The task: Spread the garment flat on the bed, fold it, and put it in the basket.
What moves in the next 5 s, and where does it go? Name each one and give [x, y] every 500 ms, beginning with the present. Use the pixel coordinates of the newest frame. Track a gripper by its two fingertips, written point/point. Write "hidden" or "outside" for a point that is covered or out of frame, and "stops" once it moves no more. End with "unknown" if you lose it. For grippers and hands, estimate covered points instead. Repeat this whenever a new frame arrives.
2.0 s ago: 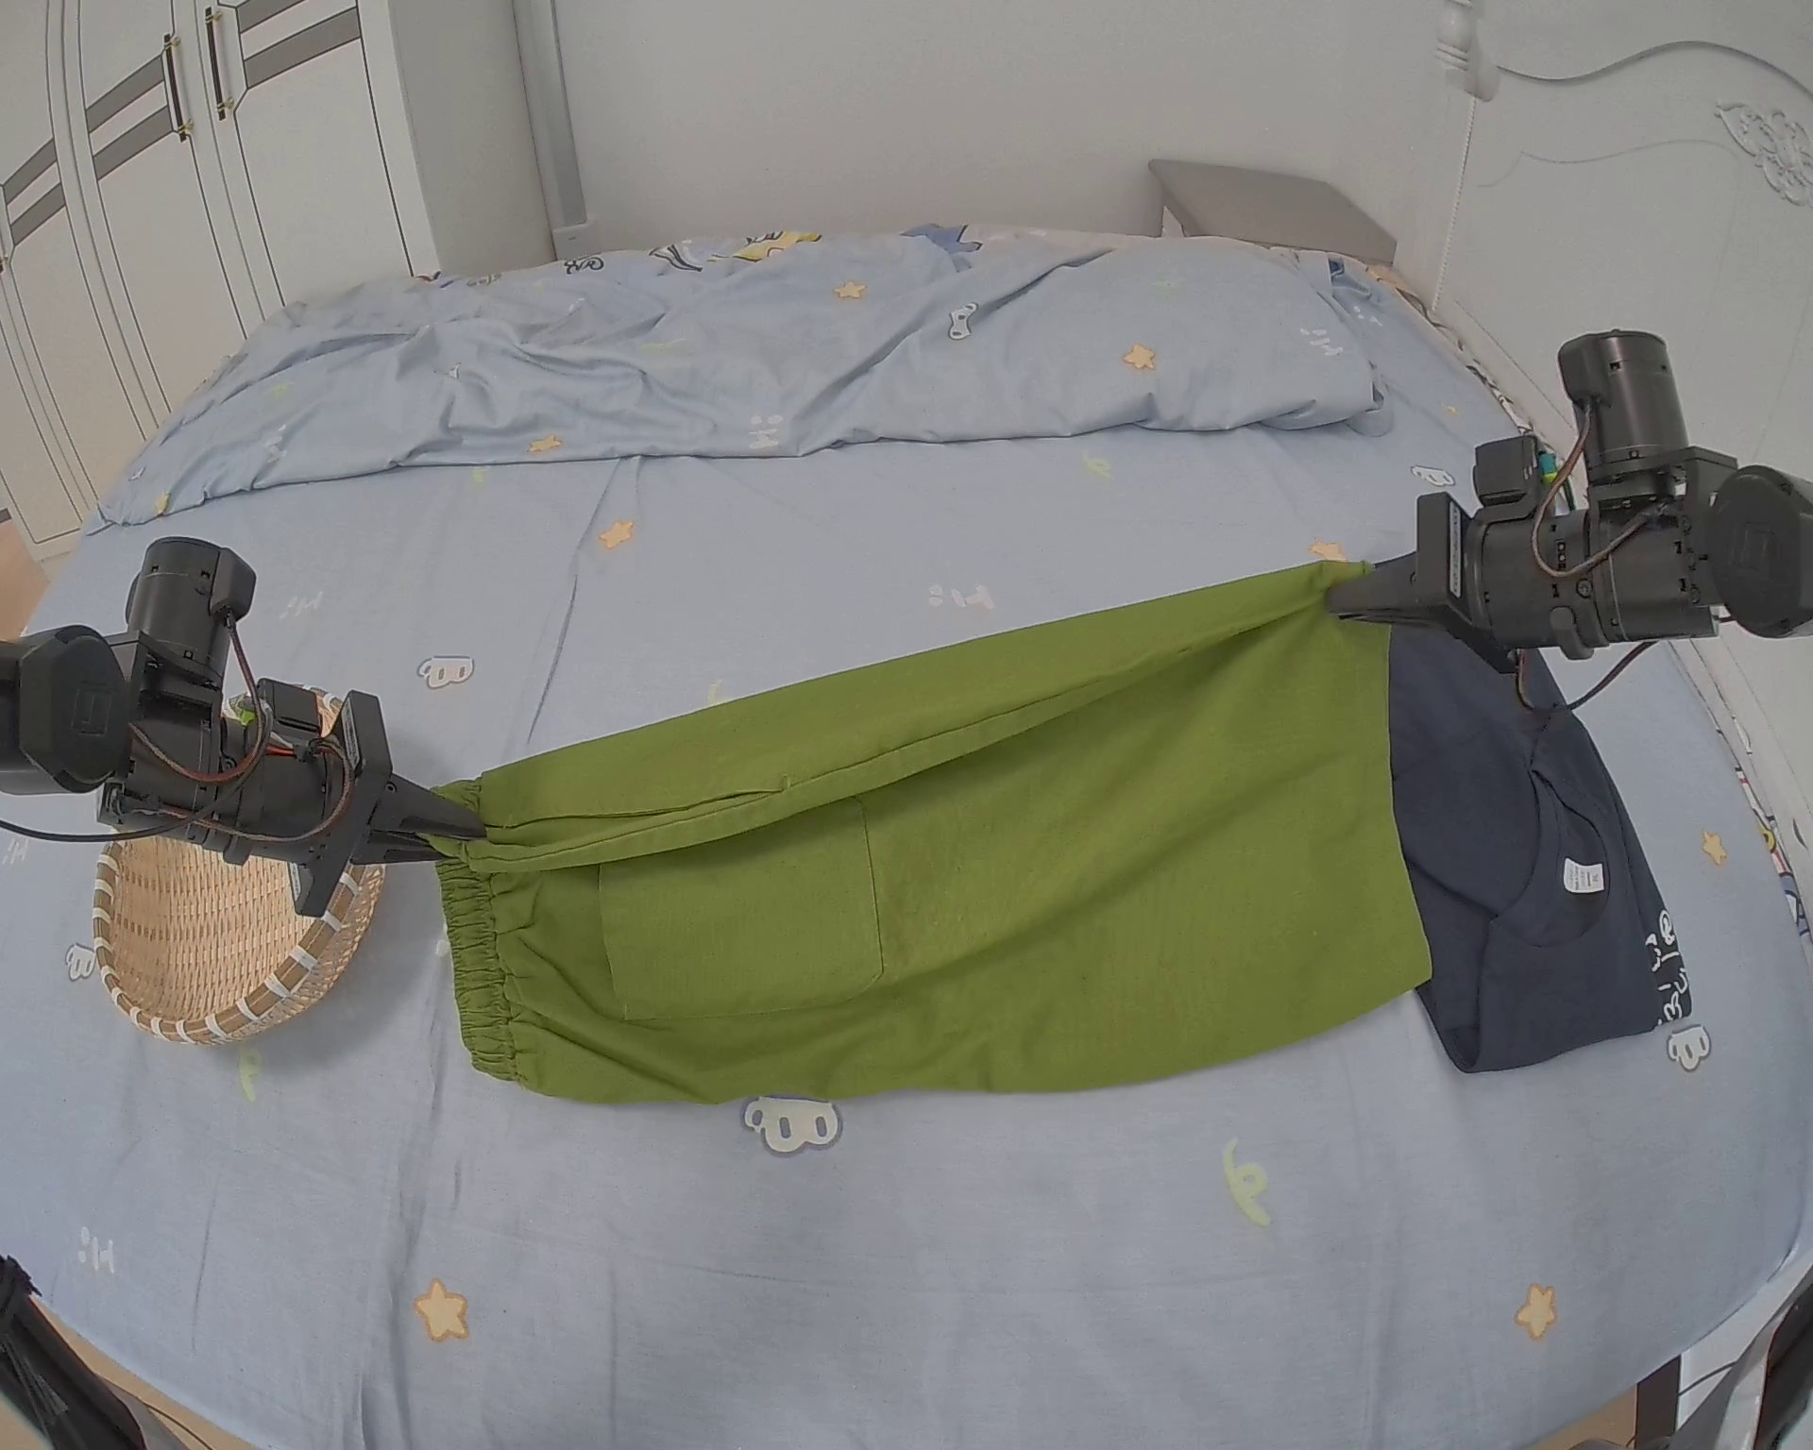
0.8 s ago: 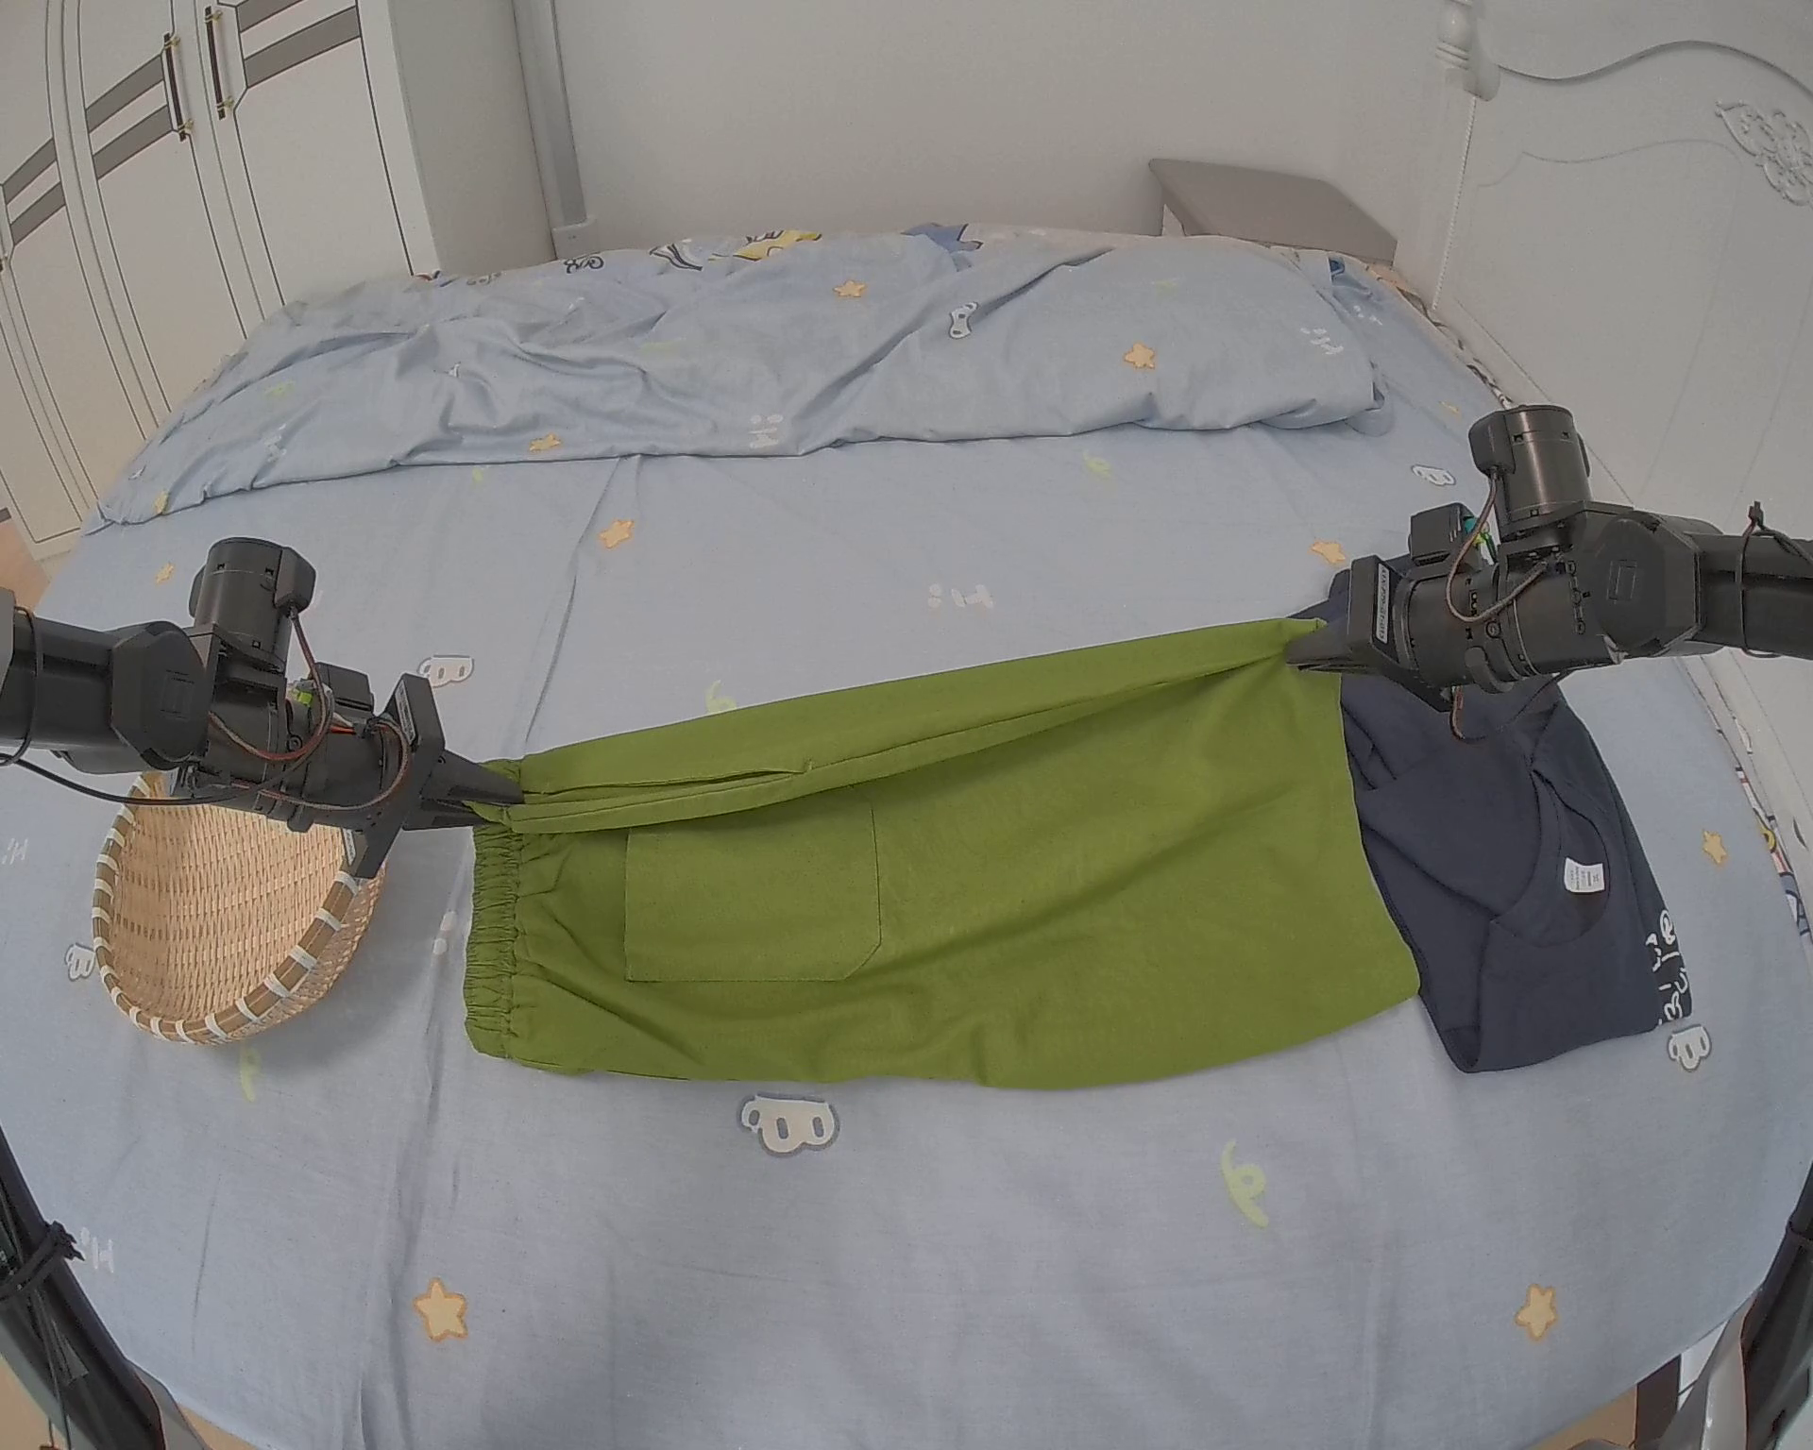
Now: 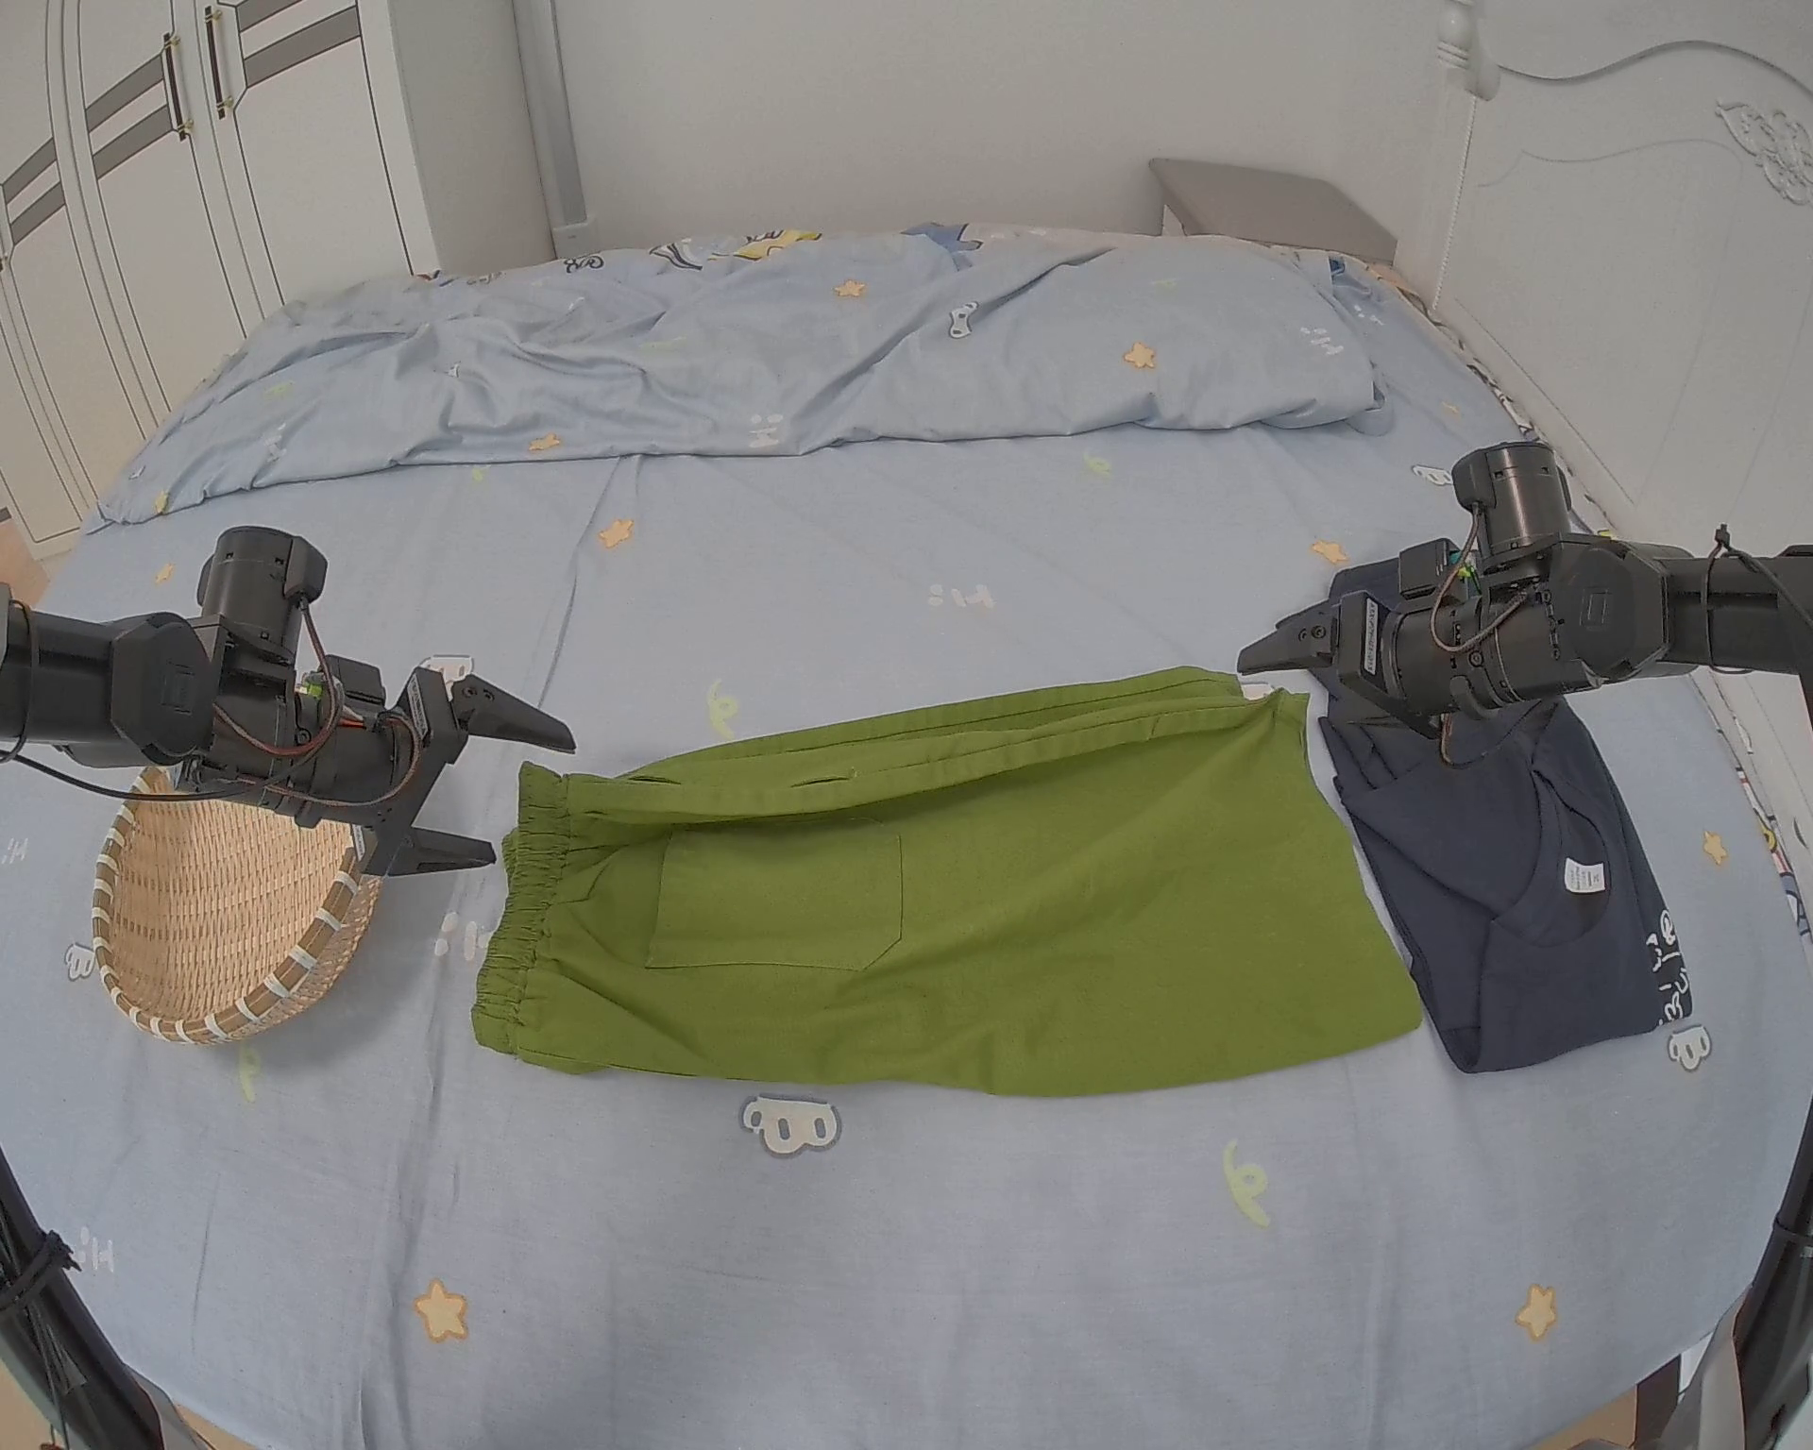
green shorts: [963, 892] [961, 892] [954, 889] [949, 886] [949, 886] [949, 886] [949, 886] [949, 888] [939, 889] [916, 888] [892, 886]
robot's left gripper: [490, 842]/[563, 734] [579, 808]/[655, 698] [531, 805]/[594, 700] [499, 824]/[561, 719] [482, 924]/[552, 832] [521, 939]/[580, 865] [513, 957]/[566, 883] [528, 951]/[581, 881] [549, 933]/[556, 921] [499, 880]/[503, 865] [485, 870]/[488, 855]
robot's right gripper: [1236, 669]/[1326, 715] [1238, 670]/[1329, 717] [1244, 667]/[1334, 714] [1244, 668]/[1334, 714] [1249, 665]/[1339, 711] [1265, 652]/[1354, 700] [1262, 649]/[1353, 697] [1256, 658]/[1347, 705] [1250, 670]/[1342, 716] [1287, 788]/[1377, 831] [1286, 857]/[1364, 896]

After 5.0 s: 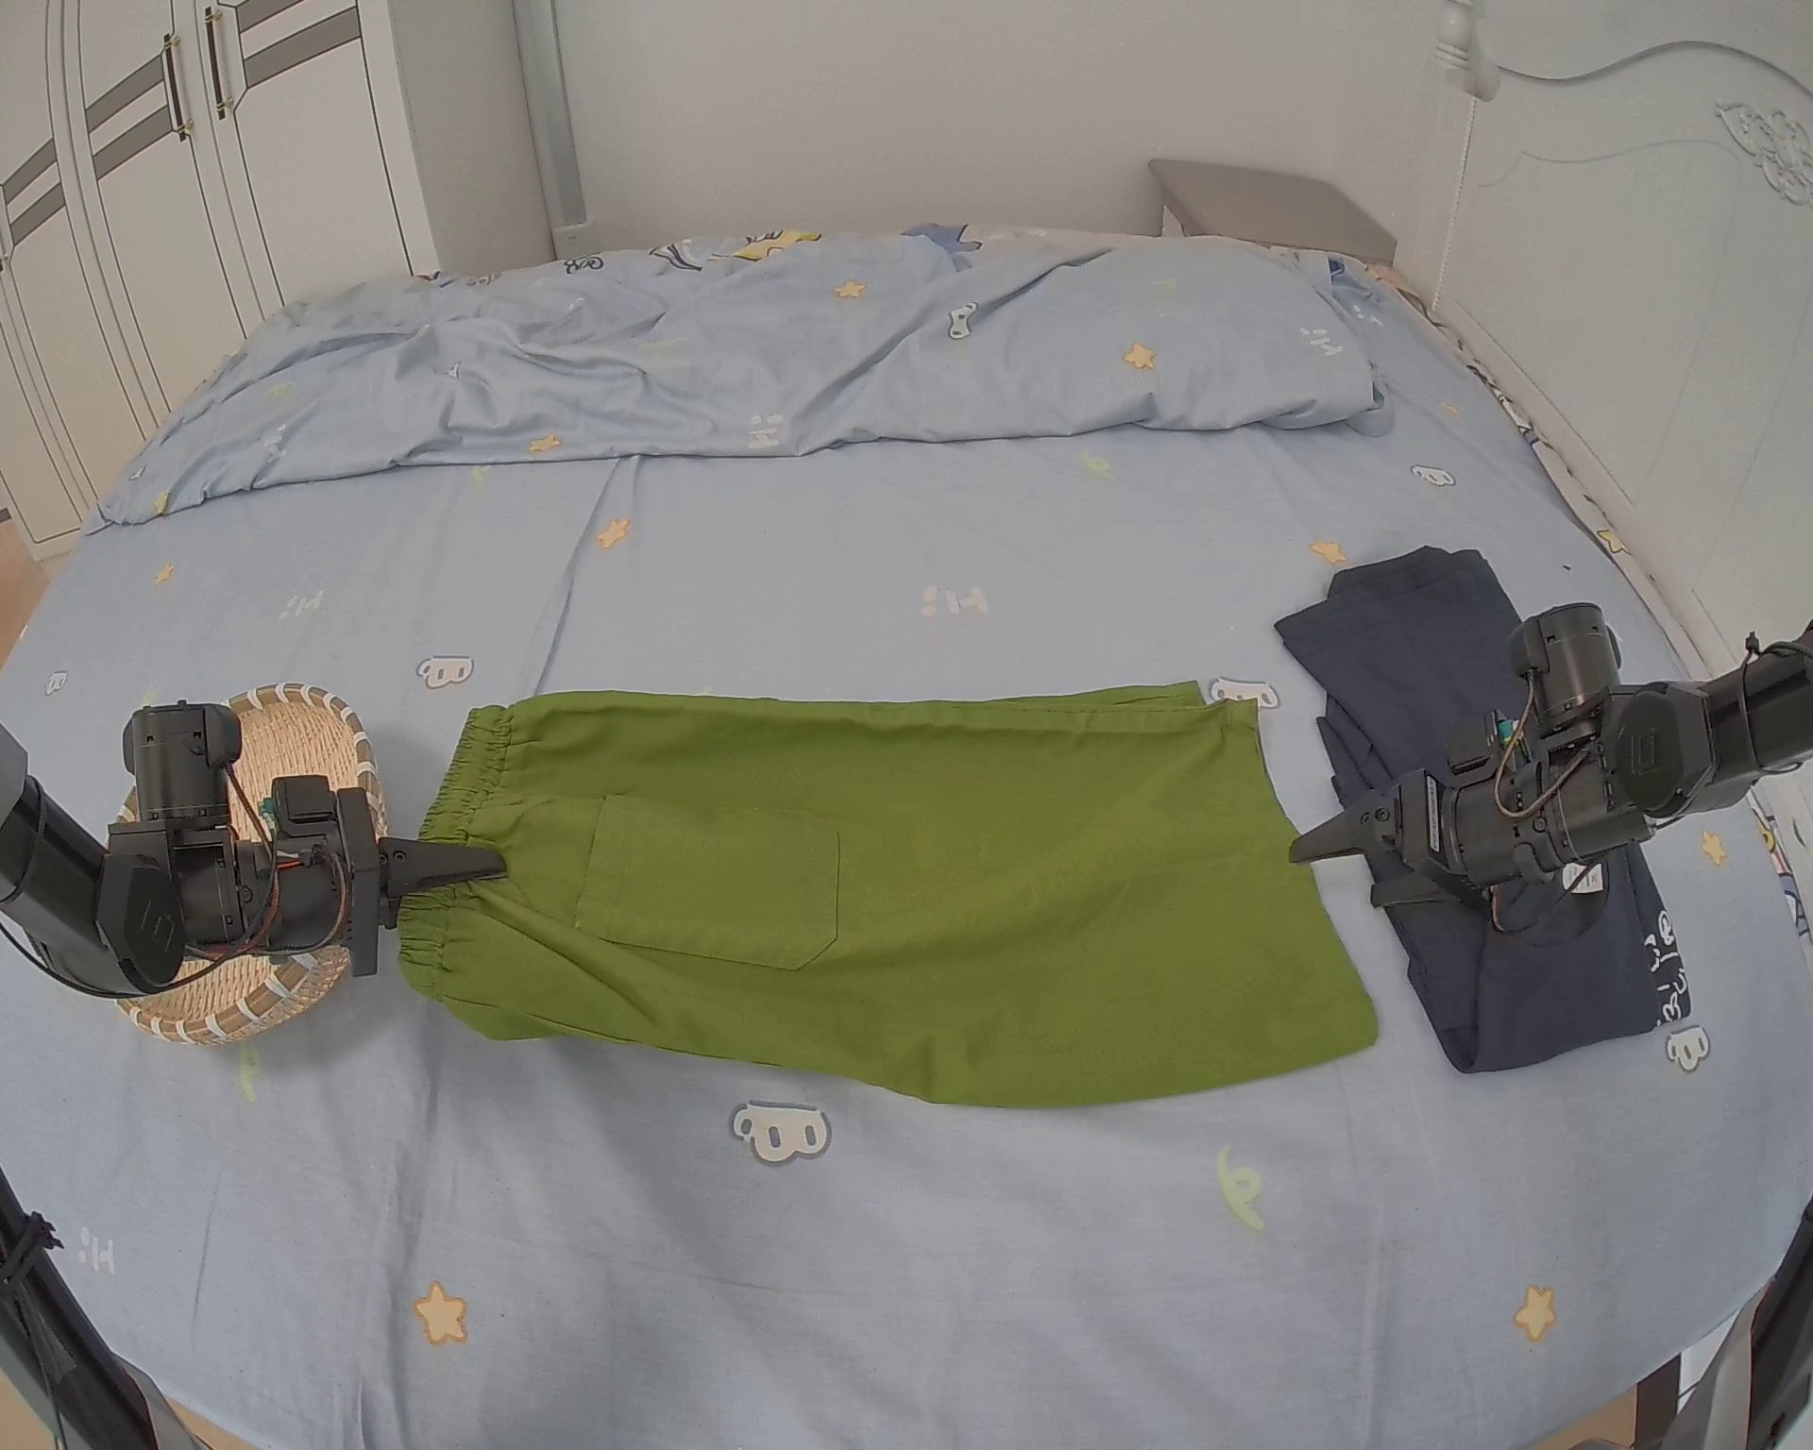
green shorts: [892, 886] [892, 898] [892, 903] [901, 923] [909, 943] [914, 1044] [912, 1181] [887, 1188] [836, 1176] [817, 1155] [890, 1150]
robot's left gripper: [485, 870]/[488, 855] [487, 899]/[495, 888] [495, 901]/[504, 890] [486, 919]/[497, 910] [491, 967]/[503, 957] [464, 1056]/[478, 1049] [440, 1199]/[455, 1195] [427, 1195]/[442, 1192] [365, 1123]/[382, 1120] [347, 1054]/[365, 1053] [567, 949]/[593, 954]
robot's right gripper: [1286, 857]/[1364, 896] [1248, 913]/[1317, 946] [1211, 946]/[1272, 979] [1248, 959]/[1253, 962] [1269, 953]/[1274, 956] [1331, 1102]/[1336, 1103] [1331, 1261]/[1336, 1259] [1318, 1235]/[1363, 1221] [1390, 986]/[1430, 991] [1398, 973]/[1436, 972] [1392, 982]/[1434, 976]

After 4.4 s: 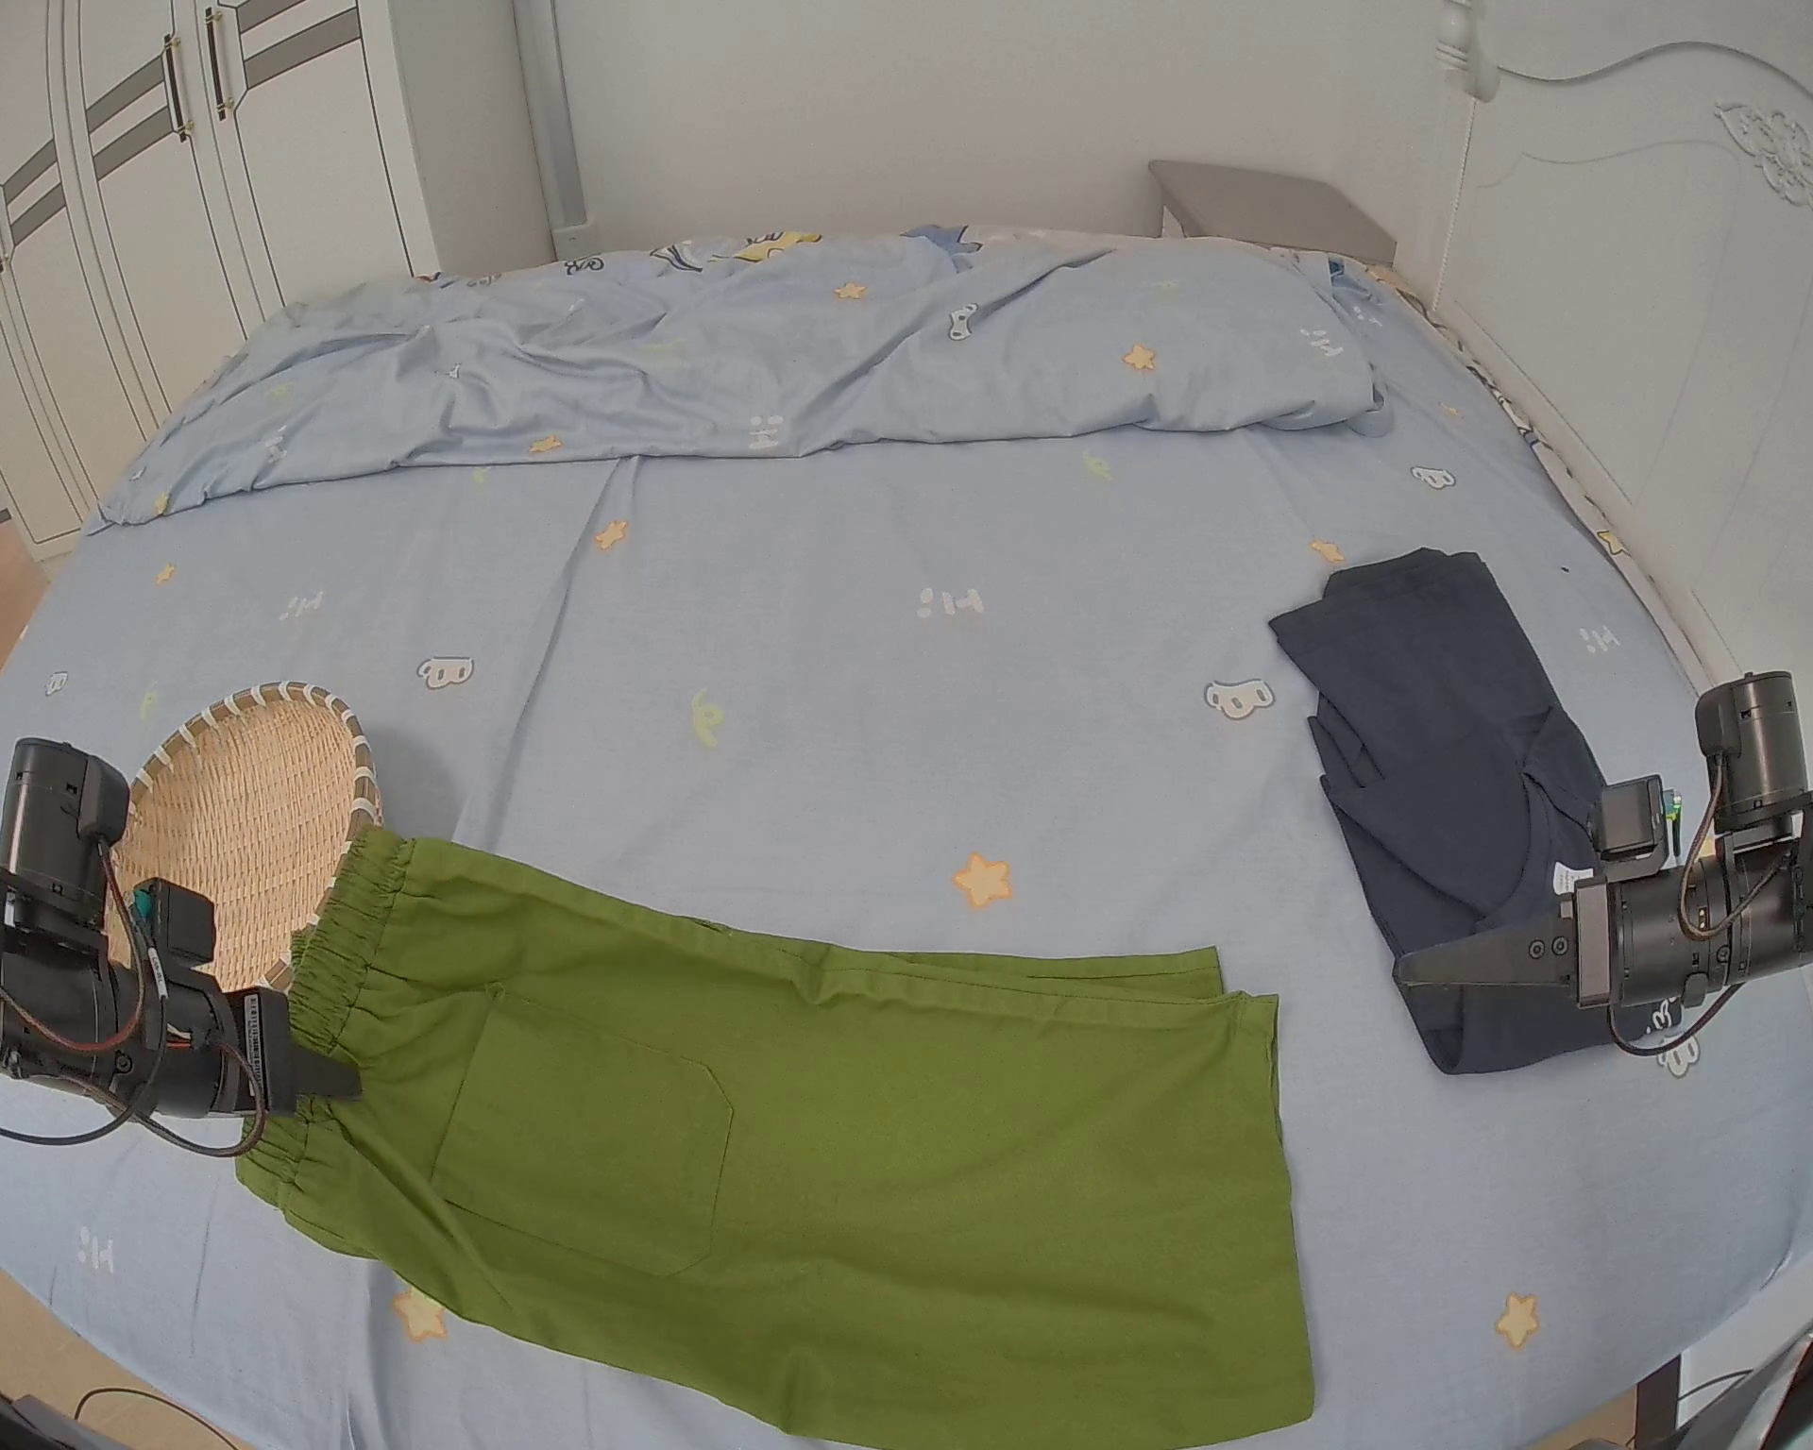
green shorts: [802, 1156] [876, 1151] [945, 1150] [995, 1166] [1027, 1180] [1031, 1189] [1033, 1189] [1042, 1188] [1052, 1187] [1038, 1179] [933, 1138]
robot's left gripper: [331, 1069]/[348, 1067] [511, 968]/[535, 972] [823, 1035]/[856, 1048] [1018, 1065]/[1054, 1074] [1134, 1107]/[1345, 1132] [1020, 1040]/[1214, 1017] [744, 1068]/[870, 1018] [802, 1125]/[927, 1087] [851, 1177]/[976, 1149] [936, 1170]/[946, 1167] [889, 1149]/[899, 1144]
robot's right gripper: [1400, 971]/[1437, 972] [1392, 981]/[1434, 976] [1392, 986]/[1434, 979] [1391, 985]/[1433, 977] [1388, 985]/[1430, 978] [1338, 1050]/[1379, 1025] [1152, 1255]/[1213, 1181] [1141, 1285]/[1226, 1222] [1173, 1256]/[1257, 1210] [1175, 1261]/[1257, 1216] [1254, 1098]/[1333, 1083]

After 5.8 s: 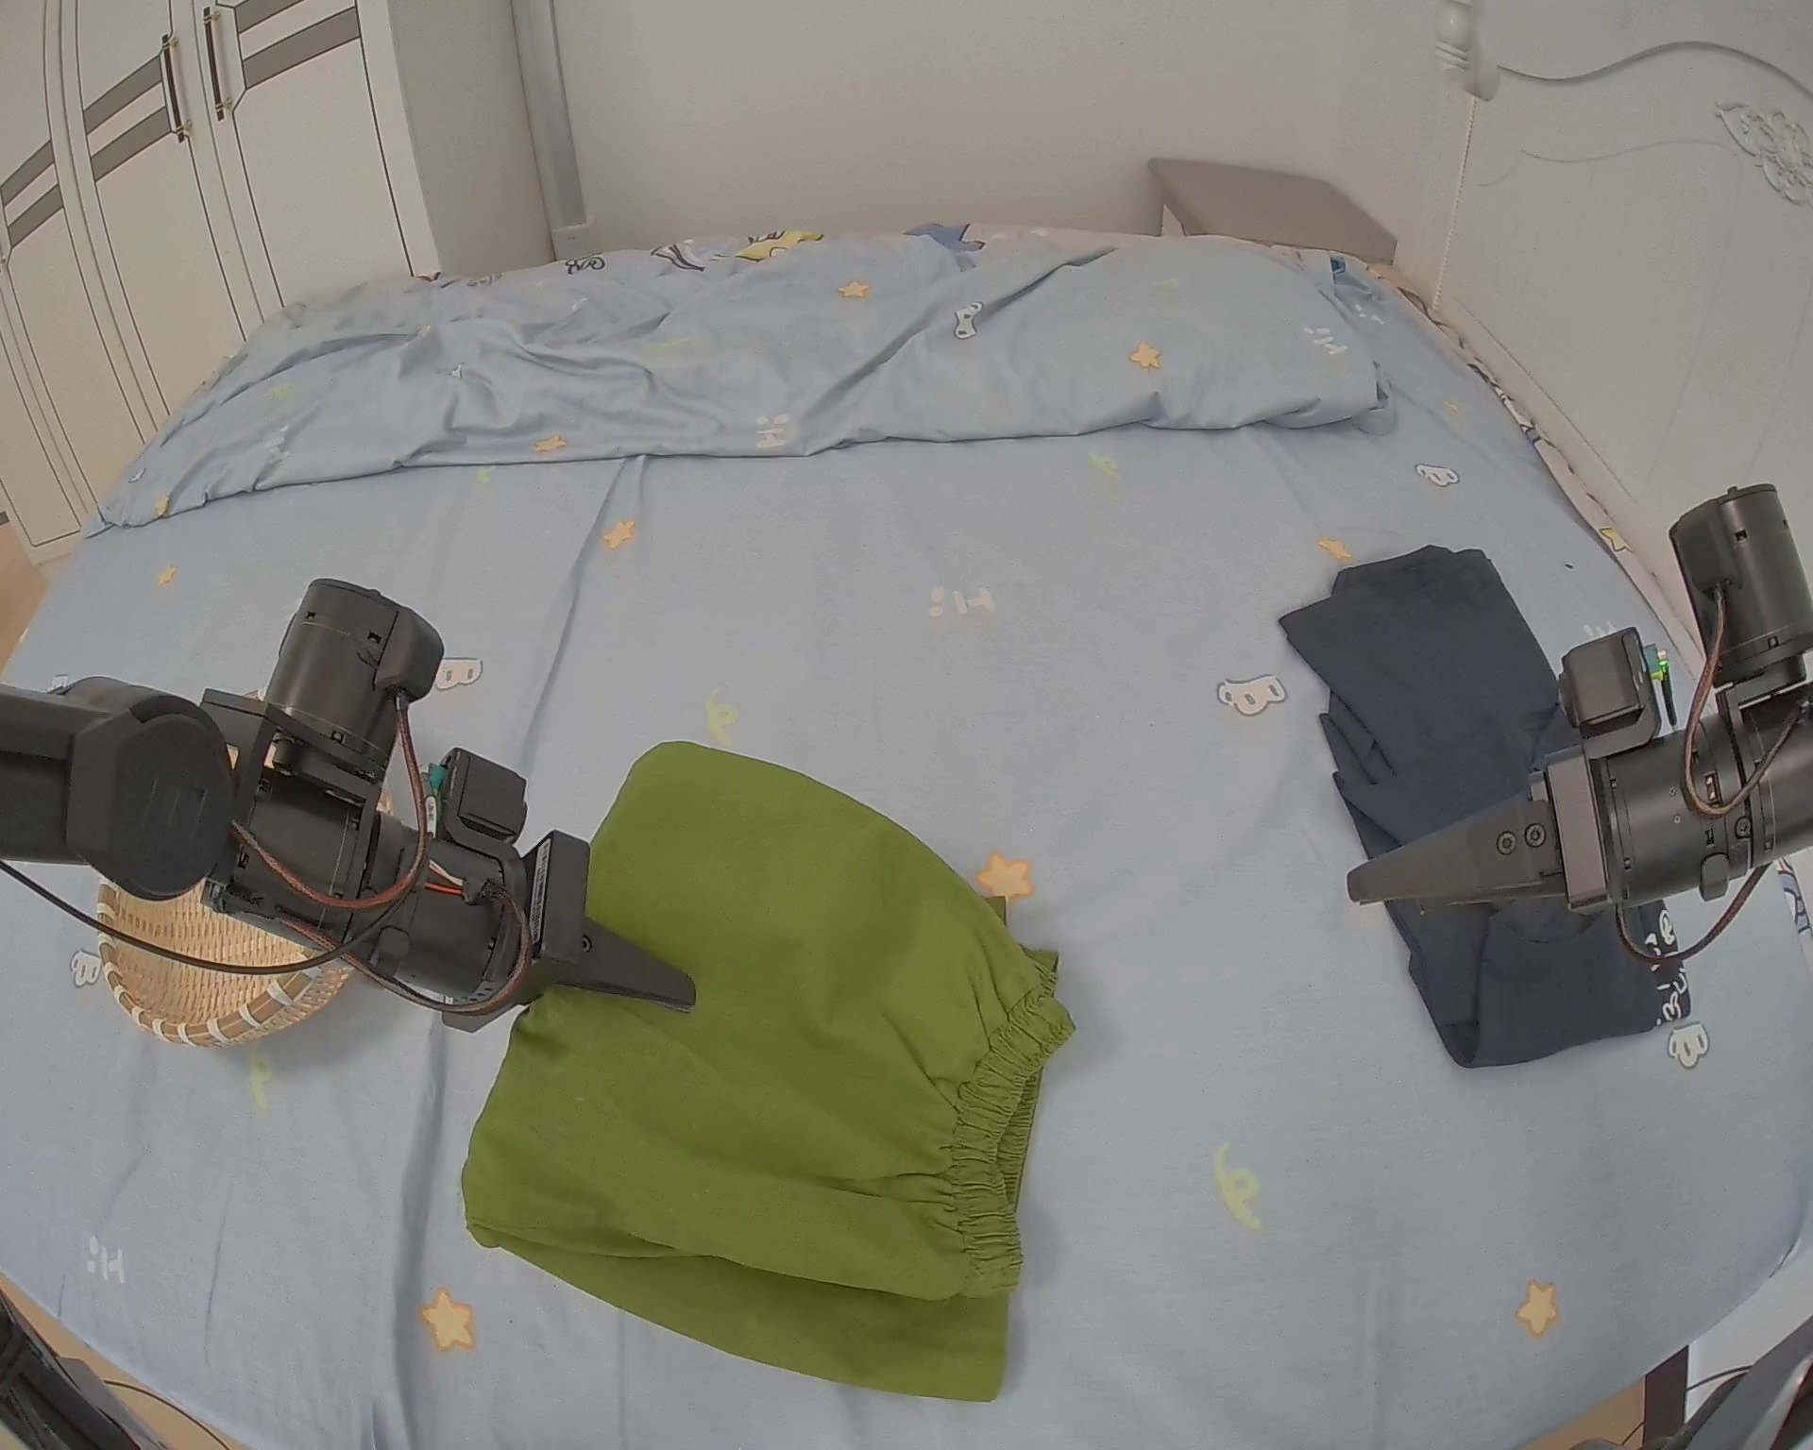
green shorts: [771, 1076] [795, 1093] [804, 1086] [748, 979] [638, 780] [544, 662] [490, 812] [488, 847] [489, 868] stops
robot's left gripper: [670, 982]/[681, 977] [691, 1007]/[702, 1003] [712, 1038]/[726, 1038] [700, 914]/[714, 916] [595, 627]/[610, 627] [428, 497]/[439, 490] [318, 738]/[326, 731] [354, 913]/[363, 908] [374, 954]/[383, 949] [333, 957]/[429, 913] [228, 880]/[340, 833]
robot's right gripper: [1348, 890]/[1411, 893] [1372, 880]/[1426, 879] [1372, 886]/[1427, 883] [1364, 898]/[1420, 890] [1359, 910]/[1415, 899] [1365, 907]/[1419, 895] [1374, 904]/[1425, 892] [1373, 913]/[1424, 898] [1369, 920]/[1421, 903] [1369, 918]/[1421, 902] [1422, 913]/[1467, 893]

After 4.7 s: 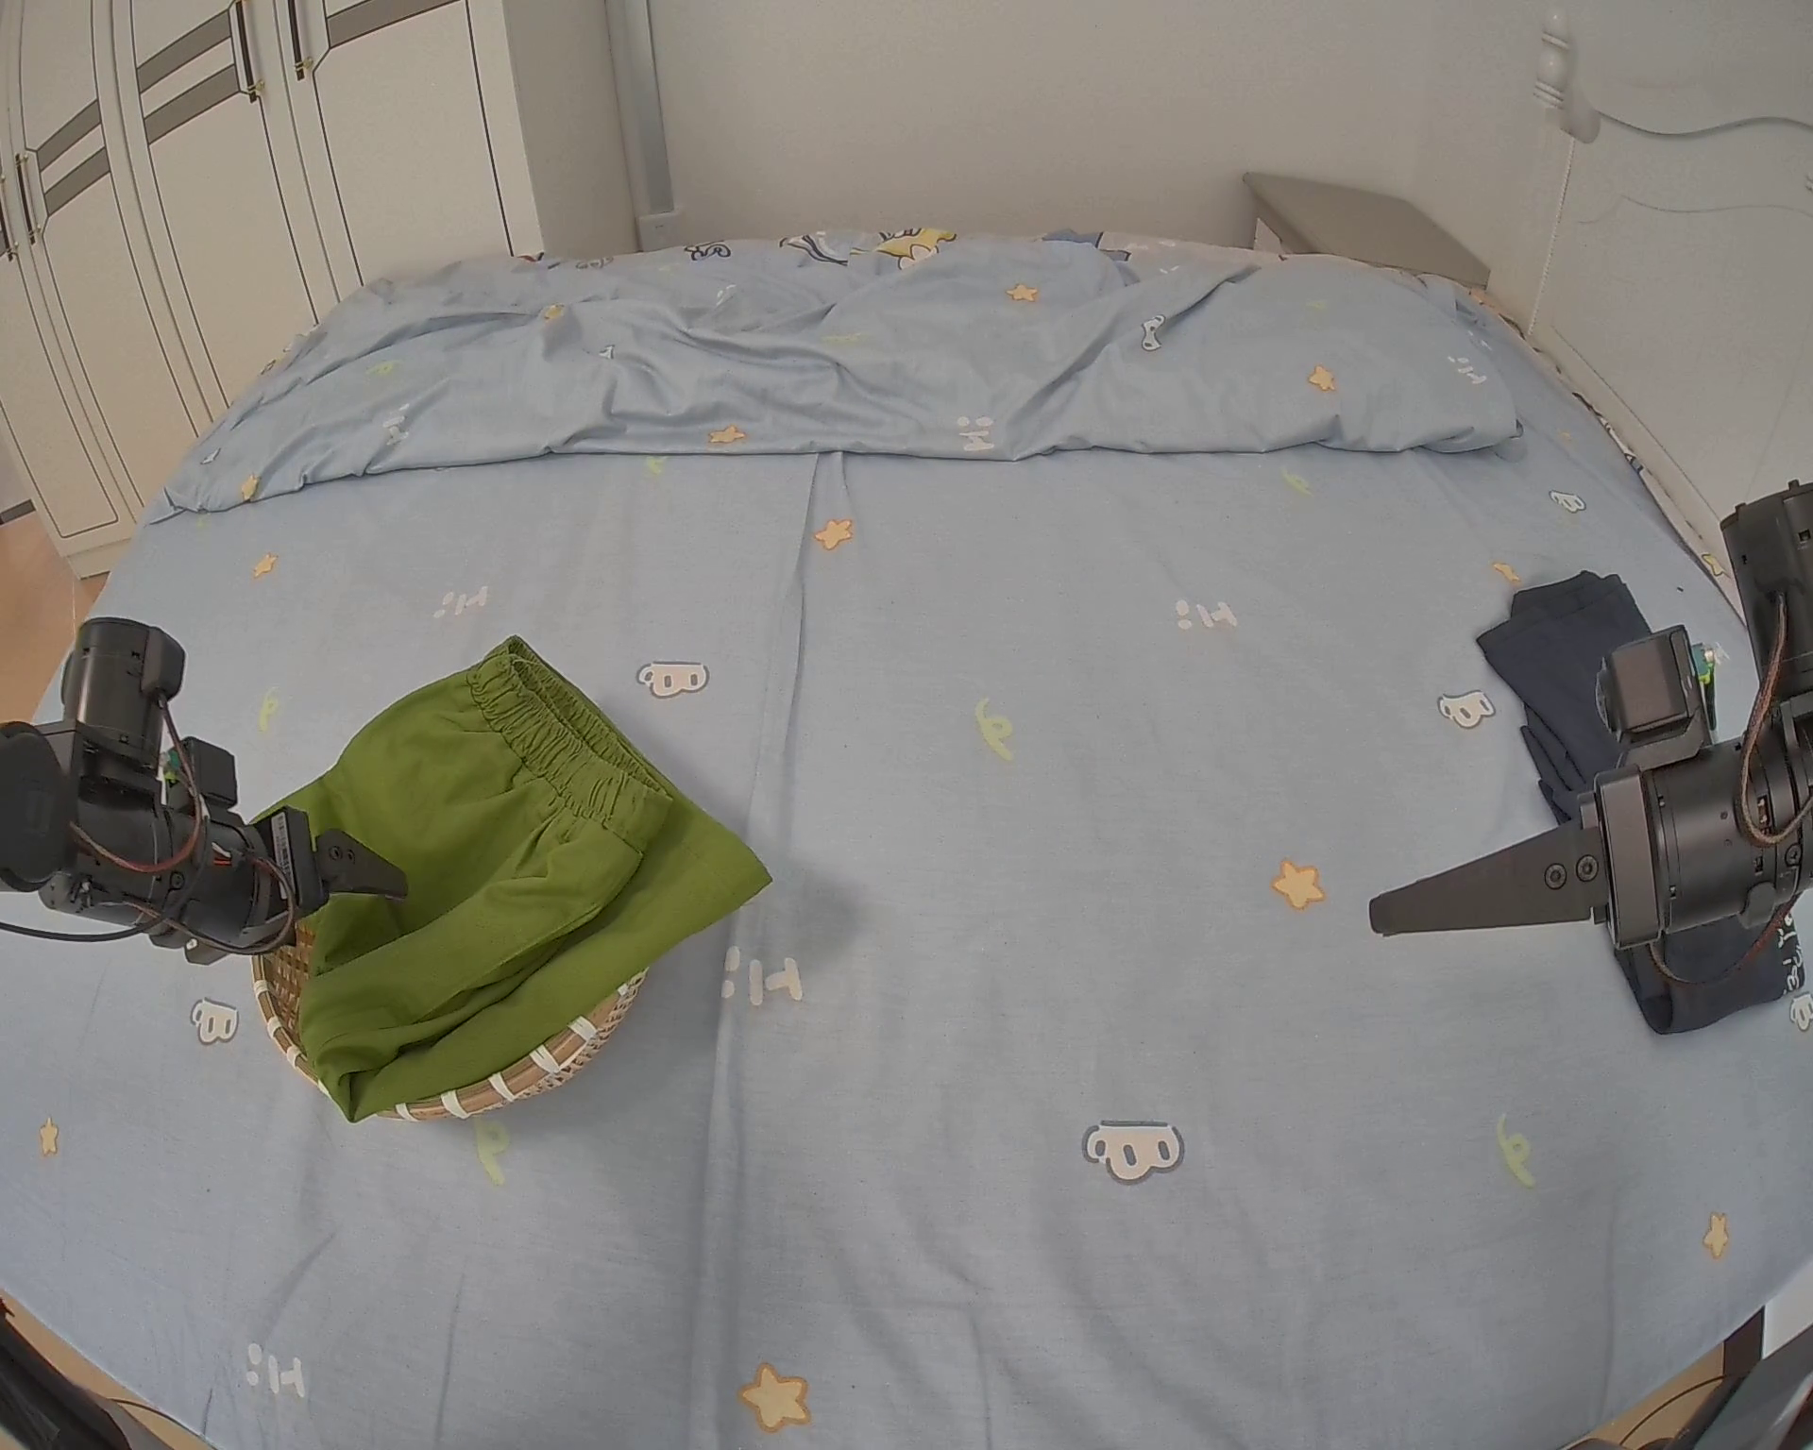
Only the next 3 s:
robot's left gripper: [289, 923]/[393, 875] [152, 863]/[269, 822] [16, 1070]/[107, 1071] [58, 1218]/[155, 1236] [84, 1212]/[213, 1289] stops
robot's right gripper: [1371, 919]/[1423, 902] [1495, 1021]/[1534, 964] [1663, 1234]/[1695, 1119] [1688, 1354]/[1730, 1225] [1720, 1202]/[1792, 1145] [1723, 1196]/[1811, 1145] [1716, 1204]/[1808, 1143]

